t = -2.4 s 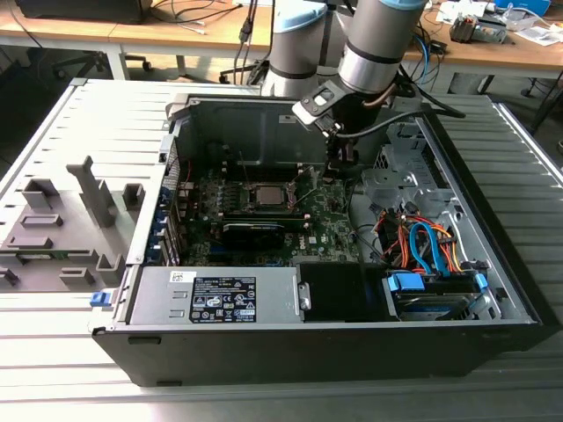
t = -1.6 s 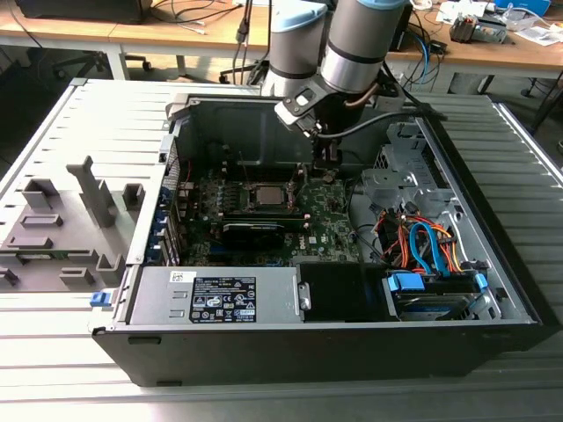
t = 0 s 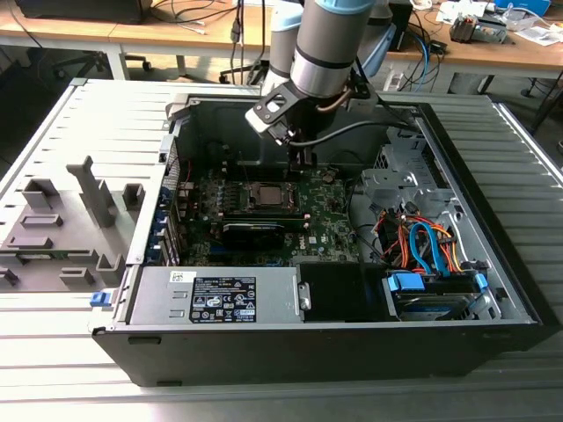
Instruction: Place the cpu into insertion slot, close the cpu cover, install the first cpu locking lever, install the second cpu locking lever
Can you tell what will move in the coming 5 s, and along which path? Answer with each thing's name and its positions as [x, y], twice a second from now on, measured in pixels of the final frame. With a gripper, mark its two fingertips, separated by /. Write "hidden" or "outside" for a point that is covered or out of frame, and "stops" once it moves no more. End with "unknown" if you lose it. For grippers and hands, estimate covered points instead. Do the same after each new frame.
gripper: [292, 177]/[292, 177] [284, 178]/[284, 178] [278, 178]/[278, 178] [273, 179]/[273, 179] [268, 179]/[268, 179] [264, 179]/[264, 179] [259, 180]/[259, 179] [254, 180]/[254, 180] [250, 180]/[250, 180] [247, 180]/[247, 180] [245, 181]/[245, 180]

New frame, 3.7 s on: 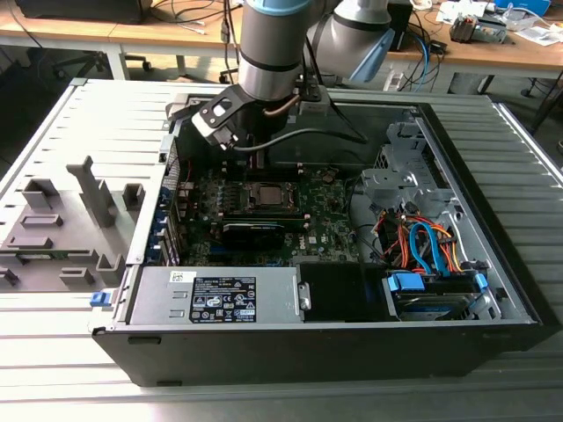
gripper: [252, 180]/[252, 180] [249, 180]/[249, 180] [246, 181]/[246, 180] [244, 181]/[244, 181] [243, 181]/[243, 181] [243, 184]/[243, 184] [247, 188]/[247, 188] [248, 190]/[248, 190] stops

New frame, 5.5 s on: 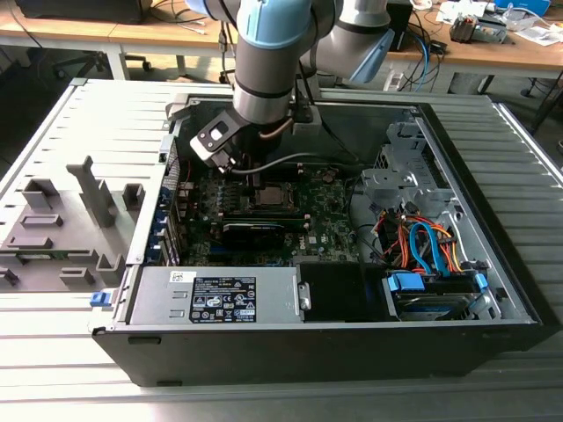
gripper: [248, 195]/[248, 194] [248, 195]/[248, 195] [248, 198]/[248, 197] [248, 198]/[248, 198] [251, 196]/[251, 196] [260, 197]/[260, 197] [263, 199]/[263, 199] [263, 199]/[263, 199] [263, 200]/[263, 200] [263, 200]/[263, 200] [264, 195]/[264, 195]

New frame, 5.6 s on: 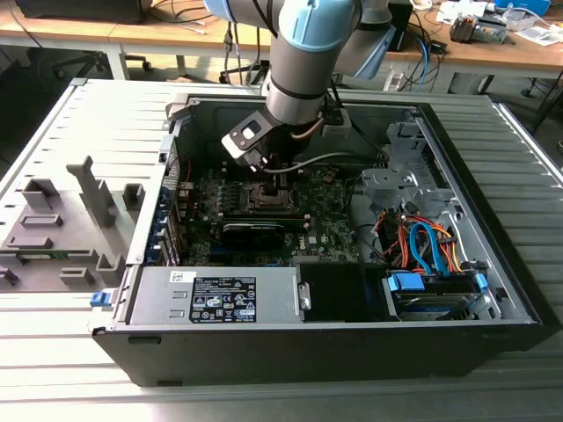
gripper: [270, 194]/[270, 194] [274, 194]/[273, 194] [275, 190]/[275, 190] [275, 189]/[275, 189] [275, 189]/[275, 189] [275, 189]/[275, 189] [279, 190]/[279, 189] stops

